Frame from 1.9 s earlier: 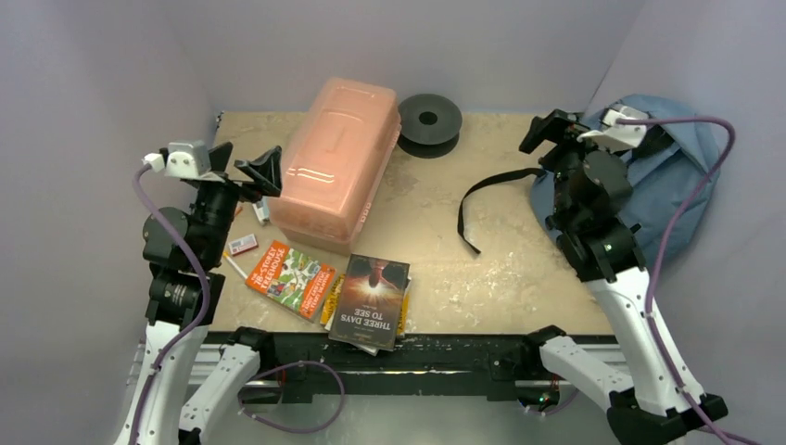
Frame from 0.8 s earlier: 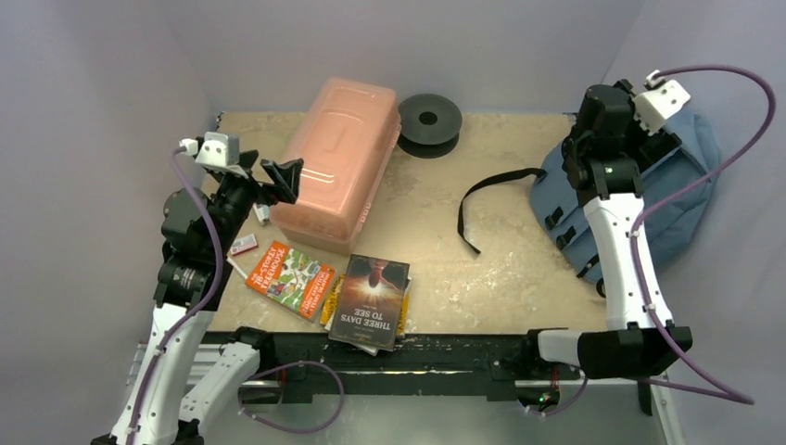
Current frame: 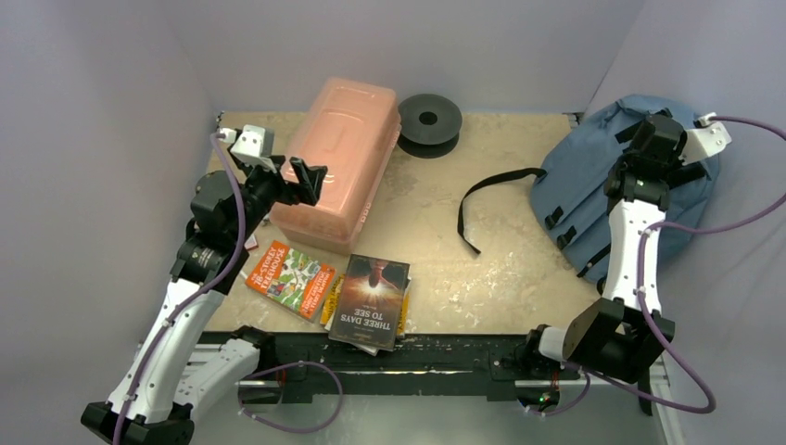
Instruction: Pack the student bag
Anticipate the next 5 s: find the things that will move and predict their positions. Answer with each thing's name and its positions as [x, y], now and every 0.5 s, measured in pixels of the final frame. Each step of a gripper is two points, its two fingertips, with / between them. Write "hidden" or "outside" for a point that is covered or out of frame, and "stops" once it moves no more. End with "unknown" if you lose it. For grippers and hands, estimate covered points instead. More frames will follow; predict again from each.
blue backpack: [626, 187] [596, 164] [487, 138] [465, 154] [484, 170] [489, 184] [492, 183] [496, 168] [503, 149] [509, 132] [497, 155]
robot's left gripper: [285, 157]/[325, 167] [288, 157]/[327, 167] [297, 159]/[335, 171] [361, 184]/[388, 190] [403, 226]/[429, 223] [415, 234]/[440, 229] [415, 241]/[441, 239] [397, 240]/[423, 242] [381, 240]/[408, 243] [376, 244]/[403, 247] [408, 258]/[434, 252]
robot's right gripper: [642, 135]/[664, 171] [618, 130]/[621, 132] [482, 124]/[484, 123] [482, 185]/[484, 184] [535, 222]/[557, 243] [542, 177]/[569, 199] [541, 222]/[561, 252] [562, 176]/[563, 176] [594, 42]/[594, 43] [550, 143]/[550, 144] [484, 258]/[495, 273]

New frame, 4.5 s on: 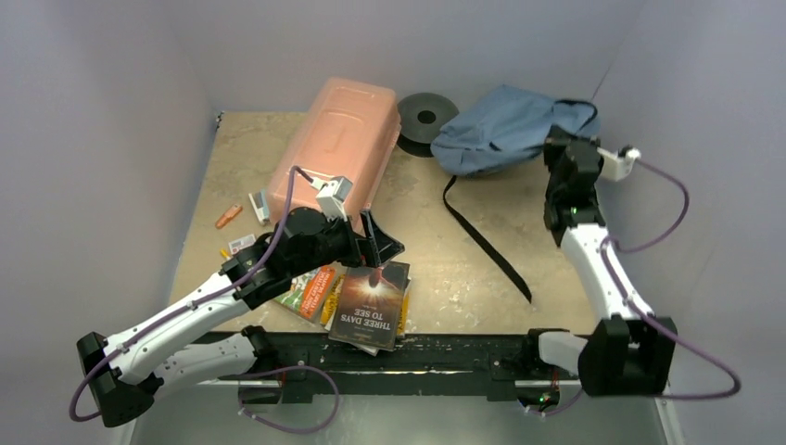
blue backpack: [510, 130] [497, 154] [485, 177] [476, 197] [477, 201] [478, 204] [479, 207] [478, 208] [475, 207] [483, 200] [492, 201]
robot's left gripper: [375, 244]/[403, 247] [406, 257]/[432, 252] [422, 238]/[449, 230] [422, 231]/[445, 224] [434, 230]/[436, 230] [451, 221]/[452, 221] [450, 220]/[451, 220] [449, 222]/[450, 221] [450, 221]/[450, 221] [448, 215]/[450, 215] [420, 220]/[440, 224]
robot's right gripper: [555, 126]/[555, 127] [486, 255]/[496, 271] [463, 219]/[490, 226] [461, 264]/[466, 266] [455, 256]/[464, 258] [448, 271]/[451, 271] [450, 249]/[461, 254] [456, 250]/[459, 254] [458, 245]/[458, 246] [501, 229]/[501, 230] [524, 229]/[525, 229]

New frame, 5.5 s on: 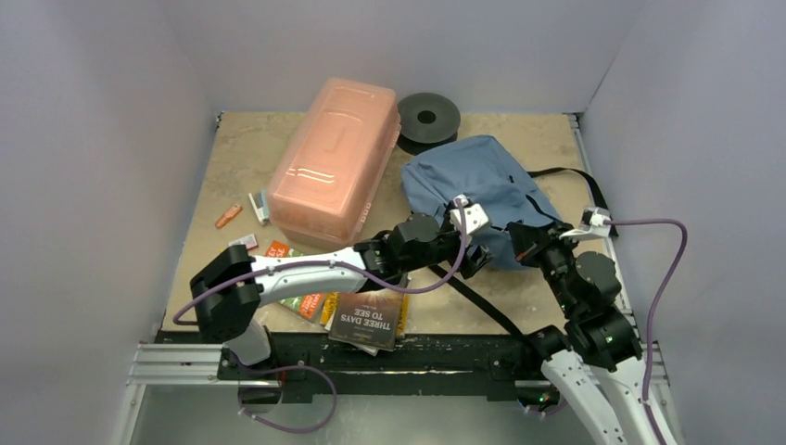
blue backpack: [479, 199] [484, 202] [512, 222] [511, 225] [510, 223] [500, 231] [495, 235] [490, 231] [478, 230] [464, 232] [460, 232]
robot's left gripper: [479, 228]/[495, 254] [489, 227]/[489, 228] [446, 223]/[446, 224] [482, 202]/[503, 241] [501, 232]/[504, 237] [457, 242]/[457, 245] [464, 230]/[474, 264] [500, 221]/[513, 253] [482, 244]/[483, 245] [468, 256]/[468, 258] [471, 265]/[471, 267]
robot's right gripper: [511, 222]/[511, 222] [515, 219]/[515, 220] [582, 225]/[583, 225] [536, 215]/[536, 215] [522, 216]/[522, 216] [545, 219]/[545, 219] [540, 219]/[541, 219] [519, 216]/[520, 216] [541, 212]/[542, 213] [555, 211]/[556, 211] [545, 204]/[566, 217]

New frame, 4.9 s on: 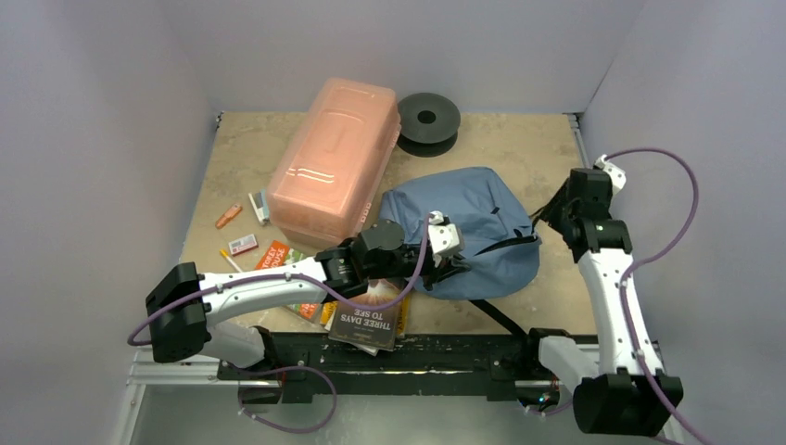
blue backpack: [461, 232] [460, 233] [458, 236] [457, 246] [458, 252] [460, 251] [465, 243] [465, 240] [466, 238] [463, 235] [470, 238]
robot's left gripper: [471, 265]/[471, 266] [475, 269]/[475, 271] [476, 279]/[477, 281] [474, 277]/[477, 286] [438, 260]/[460, 276] [408, 288]/[424, 287] [430, 268]/[432, 269] [422, 253]/[432, 255] [414, 265]/[424, 260] [420, 259]/[421, 259] [427, 253]/[428, 254]
robot's right gripper: [548, 211]/[565, 223] [503, 234]/[533, 243] [485, 240]/[501, 257] [483, 256]/[507, 279] [482, 254]/[510, 270] [443, 282]/[474, 277] [427, 298]/[455, 285] [431, 290]/[432, 289] [427, 281]/[428, 280] [438, 280]/[449, 276] [425, 293]/[443, 282]

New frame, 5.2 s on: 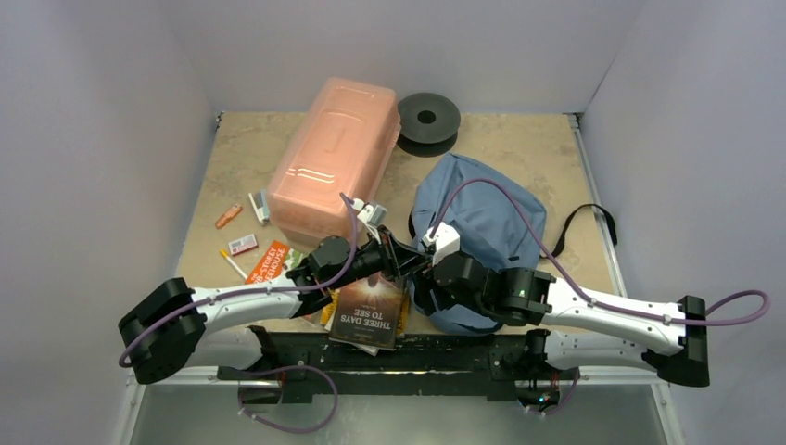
blue backpack: [475, 240] [487, 247] [490, 256] [485, 256] [483, 255] [490, 242] stops
robot's left gripper: [428, 254]/[429, 255] [435, 253]/[436, 254] [423, 256]/[440, 259] [407, 281]/[416, 282] [423, 275]/[424, 276] [424, 267]/[425, 267] [436, 243]/[436, 243] stops
robot's right gripper: [414, 294]/[438, 278] [414, 286]/[426, 281] [431, 274]/[432, 274] [429, 279]/[438, 278] [414, 296]/[423, 292] [405, 296]/[406, 295] [415, 295]/[425, 290] [436, 275]/[449, 270] [439, 270]/[446, 267] [427, 279]/[439, 273] [420, 285]/[432, 279]

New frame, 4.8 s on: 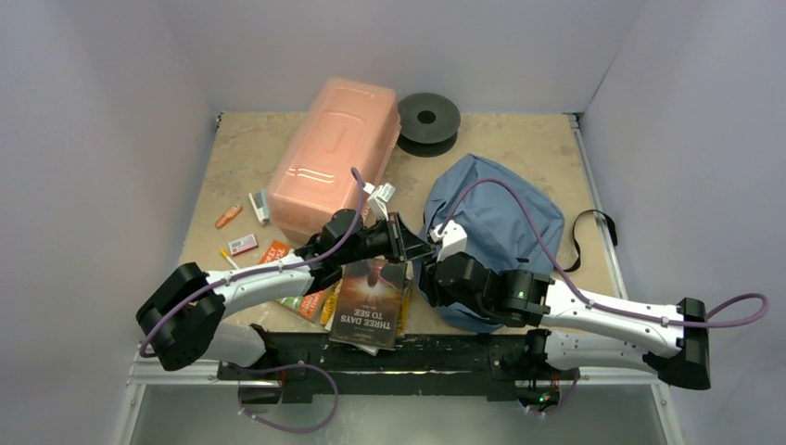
blue backpack: [491, 240] [488, 243] [489, 243] [500, 232] [509, 222] stops
dark "Three Days to See" book: [370, 302] [370, 302] [370, 302] [370, 302] [370, 302] [370, 302] [370, 302] [367, 302] [364, 303] [384, 282] [398, 261]
robot's left gripper: [434, 248]/[435, 248] [432, 248]/[436, 248] [418, 257]/[432, 259] [440, 236]/[462, 241] [368, 258]/[394, 269] [321, 277]/[349, 277] [316, 278]/[344, 277] [320, 279]/[347, 280] [320, 278]/[347, 280] [310, 290]/[334, 272] [357, 294]/[364, 262]
robot's right gripper: [421, 284]/[435, 278] [434, 277]/[435, 277] [456, 244]/[457, 244] [491, 192]/[492, 192] [476, 207]/[480, 206] [396, 284]/[429, 267] [385, 324]/[405, 322] [385, 331]/[395, 335] [382, 336]/[386, 338] [393, 319]/[393, 320] [400, 280]/[400, 281]

